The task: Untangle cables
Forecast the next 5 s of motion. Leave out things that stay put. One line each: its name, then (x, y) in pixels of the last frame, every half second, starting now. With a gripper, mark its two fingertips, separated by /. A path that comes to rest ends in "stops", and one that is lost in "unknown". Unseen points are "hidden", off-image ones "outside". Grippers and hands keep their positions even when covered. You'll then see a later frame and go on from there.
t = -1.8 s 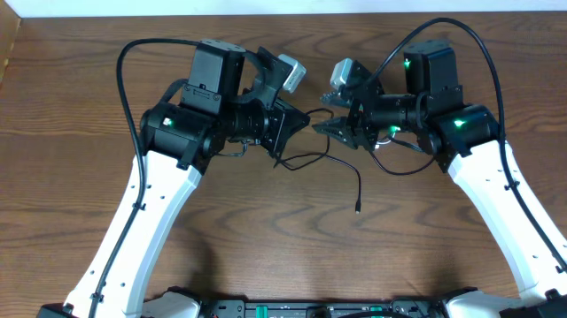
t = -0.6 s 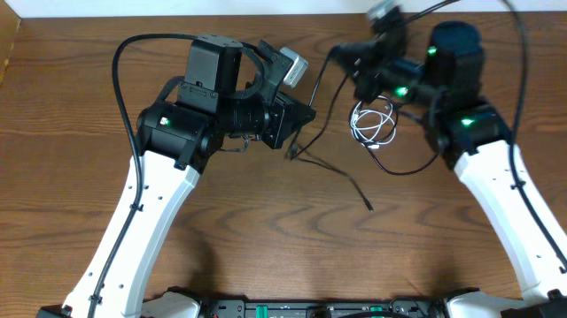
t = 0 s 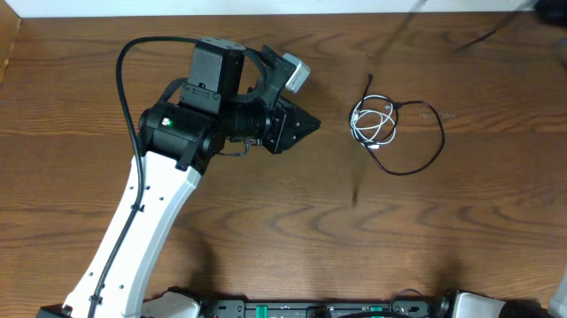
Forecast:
thin black cable: (434, 44) (518, 51) (520, 113) (539, 115) (561, 100) (562, 92) (554, 85) (546, 79) hidden (546, 79) (546, 79)
robot's left gripper: (310, 116)/(320, 124) (304, 113)/(325, 128) (303, 112)/(324, 127) (300, 110)/(322, 125) (303, 109)/(324, 123) (303, 108)/(324, 122) (303, 108)/(324, 122) (303, 109)/(324, 122) (307, 119)/(327, 128) stops
robot's right gripper: outside outside outside outside outside outside outside (493, 15)/(528, 28) (408, 75)/(419, 77) (391, 116)/(398, 117) (380, 113)/(380, 113)

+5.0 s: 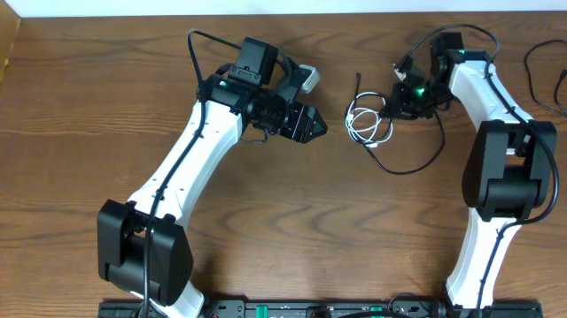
black USB cable: (392, 129) (383, 108) (377, 92) (376, 99) (376, 100) (377, 101) (364, 93) (330, 94) (323, 98) (324, 101) (324, 104)
white cable: (368, 121) (346, 91) (346, 74) (342, 85) (344, 87) (346, 90) (328, 84) (308, 87) (305, 93) (306, 99) (307, 106)
robot's left gripper: (307, 122)/(327, 130) (313, 108)/(332, 118) (314, 93)/(335, 103) (328, 86)/(352, 91) (330, 81)/(353, 84) (344, 78)/(346, 78) (328, 67)/(329, 67) (309, 57)/(311, 57) (295, 63)/(297, 63) (291, 63)/(293, 63) (306, 69)/(307, 69)
robot's right gripper: (380, 113)/(380, 113) (354, 78)/(354, 78) (354, 67)/(354, 67) (345, 74)/(345, 74) (346, 73)/(346, 73) (348, 75)/(348, 75) (376, 74)/(379, 74) (359, 84)/(369, 83) (351, 78)/(361, 78) (355, 73)/(362, 74) (326, 79)/(342, 78)

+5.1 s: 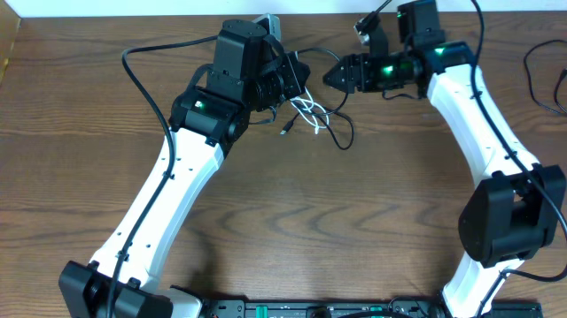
black USB cable: (324, 104) (338, 99) (326, 106) (305, 125) (298, 134) (298, 129) (291, 126) (288, 125) (300, 110) (332, 106) (360, 117)
white cable: (307, 106) (326, 69) (274, 63) (245, 81) (252, 90) (259, 69) (249, 61) (245, 55) (242, 49) (257, 51) (278, 60)
robot's left gripper: (307, 70)/(308, 69) (288, 46)/(289, 45) (241, 26)/(243, 26) (238, 39)/(240, 38) (276, 53)/(277, 52) (258, 23)/(259, 22) (244, 15)/(245, 13) (238, 3)/(239, 1) (228, 1)/outside (186, 37)/(187, 36) (187, 86)/(189, 85)
robot's right gripper: (327, 80)/(346, 81) (365, 97)/(389, 102) (393, 109)/(414, 116) (388, 102)/(410, 109) (328, 92)/(340, 85) (273, 112)/(283, 97) (261, 109)/(272, 96) (231, 117)/(244, 107) (253, 109)/(254, 109) (320, 80)/(321, 80) (419, 34)/(420, 34)

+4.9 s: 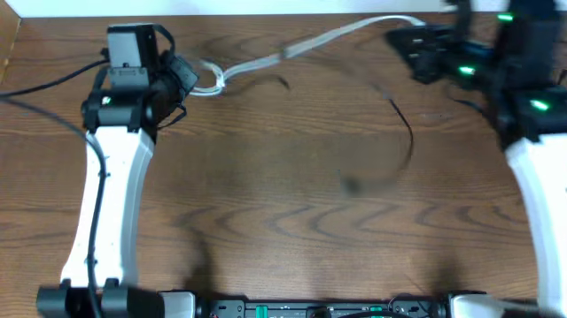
black USB cable: (363, 115) (349, 128) (338, 138) (335, 142) (332, 146) (330, 149) (331, 154) (333, 148) (358, 127) (391, 125) (442, 166)
white cable: (279, 57) (273, 72) (267, 86) (267, 103) (266, 119) (269, 135) (287, 147) (276, 138) (277, 132) (274, 143) (269, 142)
robot's left gripper: (183, 78)/(184, 77) (205, 99)/(206, 98) (224, 80)/(225, 80) (268, 50)/(269, 50) (272, 82)/(274, 82) (283, 93)/(284, 93) (285, 94)/(286, 94) (278, 92)/(280, 92) (257, 97)/(258, 97) (258, 109)/(259, 109) (256, 111)/(258, 111)
robot's right gripper: (394, 36)/(395, 36) (480, 34)/(481, 34) (464, 41)/(489, 47) (389, 53)/(413, 50) (332, 92)/(348, 68) (312, 110)/(319, 83) (281, 102)/(285, 77) (294, 80)/(294, 80) (360, 50)/(360, 50) (435, 35)/(435, 35) (509, 81)/(509, 81)

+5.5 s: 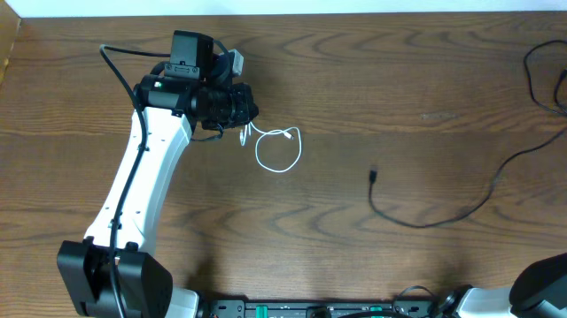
black USB cable: (474, 190) (495, 179) (512, 178) (509, 186) (509, 186) (509, 186) (509, 186) (511, 186) (520, 176) (526, 164) (526, 164)
robot's right gripper: outside outside outside outside (529, 91)/(558, 122) (499, 130)/(507, 138) (482, 130)/(492, 140) (485, 139)/(490, 143) (511, 138)/(511, 138) outside (561, 102)/outside

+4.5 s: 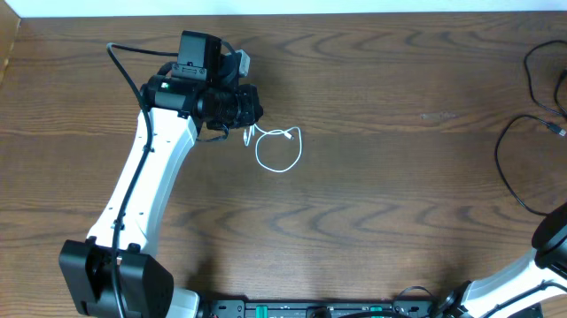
black USB cable: (526, 164) (526, 164) (526, 164) (526, 164) hidden hidden hidden (555, 177) hidden hidden (555, 177)
white cable: (271, 143) (271, 143) (270, 142) (270, 142) (270, 142) (270, 142) (271, 142) (272, 141) (297, 121) (303, 120) (307, 121)
robot's left gripper: (261, 112)/(262, 111) (261, 109)/(262, 109) (261, 109)/(262, 109) (261, 109)/(262, 109) (261, 109)/(262, 109) (260, 110)/(262, 109) (260, 109)/(262, 109) (266, 106)/(268, 106) (304, 87)/(305, 87) (311, 84)/(312, 84) (312, 83)/(313, 83)
robot's right gripper: outside outside (487, 154)/(508, 168) (493, 174)/(503, 180) (512, 152)/(512, 152) outside outside (554, 77)/outside (401, 78)/(431, 72) (340, 94)/(356, 70) (317, 80)/(327, 61)

